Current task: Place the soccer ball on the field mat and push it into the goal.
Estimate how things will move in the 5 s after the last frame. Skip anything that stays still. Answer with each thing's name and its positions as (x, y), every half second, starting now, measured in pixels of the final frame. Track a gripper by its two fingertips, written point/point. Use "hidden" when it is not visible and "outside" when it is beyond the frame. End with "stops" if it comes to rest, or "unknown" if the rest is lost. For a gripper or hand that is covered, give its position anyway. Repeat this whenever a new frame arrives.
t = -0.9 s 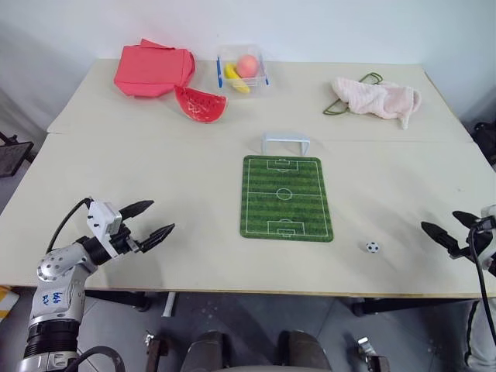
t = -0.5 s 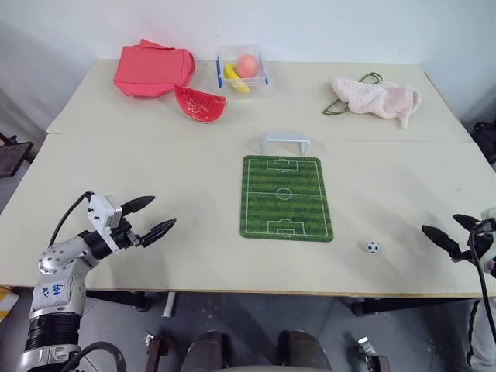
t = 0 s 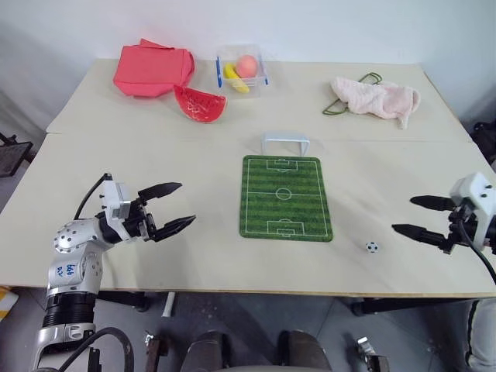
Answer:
small black-and-white soccer ball: (372, 247) (372, 247) (358, 229) (343, 212) (276, 222) (278, 221) (278, 221) (278, 219) (278, 217) (272, 191) (263, 160)
left gripper: (183, 184)/(196, 216) (197, 214)/(198, 253) (197, 211)/(200, 251) (198, 208)/(201, 248) (207, 206)/(211, 245) (206, 210)/(211, 249) (206, 209)/(212, 247) (208, 206)/(213, 245) (209, 203)/(214, 242) (208, 202)/(213, 239) (203, 191)/(209, 229)
right gripper: (410, 200)/(391, 226) (373, 223)/(371, 255) (356, 214)/(355, 237) (339, 205)/(338, 219) (271, 217)/(272, 229) (274, 216)/(274, 228) (274, 216)/(274, 228) (275, 219)/(275, 227) (277, 221)/(277, 227) (277, 183)/(277, 186) (297, 139)/(297, 141)

